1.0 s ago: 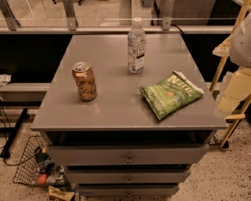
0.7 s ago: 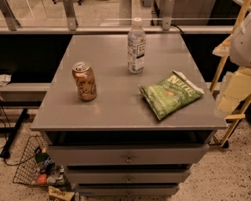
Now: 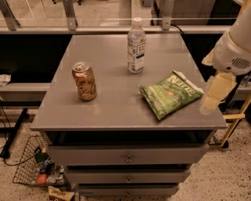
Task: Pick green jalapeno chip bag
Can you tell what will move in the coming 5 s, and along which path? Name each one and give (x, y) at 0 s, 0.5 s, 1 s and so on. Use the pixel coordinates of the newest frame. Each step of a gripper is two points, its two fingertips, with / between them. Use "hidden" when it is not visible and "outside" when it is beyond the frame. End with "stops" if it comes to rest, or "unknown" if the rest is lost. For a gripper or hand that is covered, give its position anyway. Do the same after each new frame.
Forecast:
robot gripper: (205, 113)/(203, 62) (192, 111)/(192, 72) (183, 104)/(183, 84) (183, 95)/(182, 91) (186, 83)/(184, 80) (188, 73)/(185, 70) (187, 73)/(184, 69) (187, 87)/(183, 65) (187, 102)/(182, 60) (188, 109)/(184, 72) (188, 108)/(186, 81)

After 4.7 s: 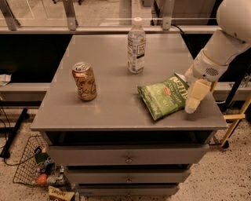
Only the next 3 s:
green jalapeno chip bag: (169, 96) (166, 97) (166, 97) (167, 95) (171, 88) (174, 78) (175, 66)
robot gripper: (189, 111)/(186, 75) (188, 106)/(186, 84) (188, 97)/(187, 87) (190, 86)/(188, 83) (192, 73)/(189, 70) (193, 59)/(191, 56) (195, 46)/(192, 42)

